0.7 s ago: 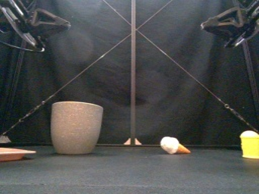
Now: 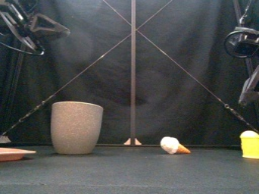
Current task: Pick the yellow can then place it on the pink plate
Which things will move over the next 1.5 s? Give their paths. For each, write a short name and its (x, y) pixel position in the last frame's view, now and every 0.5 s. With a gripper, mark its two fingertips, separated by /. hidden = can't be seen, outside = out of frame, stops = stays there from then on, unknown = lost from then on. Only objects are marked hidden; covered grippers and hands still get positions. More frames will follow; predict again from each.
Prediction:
left gripper: (70, 32)/(68, 33) (70, 33)/(68, 34) (70, 36)/(68, 37) (70, 39)/(69, 40)
right gripper: (242, 105)/(240, 103) (239, 120)/(235, 117) (245, 127)/(238, 124) (251, 133)/(241, 131)

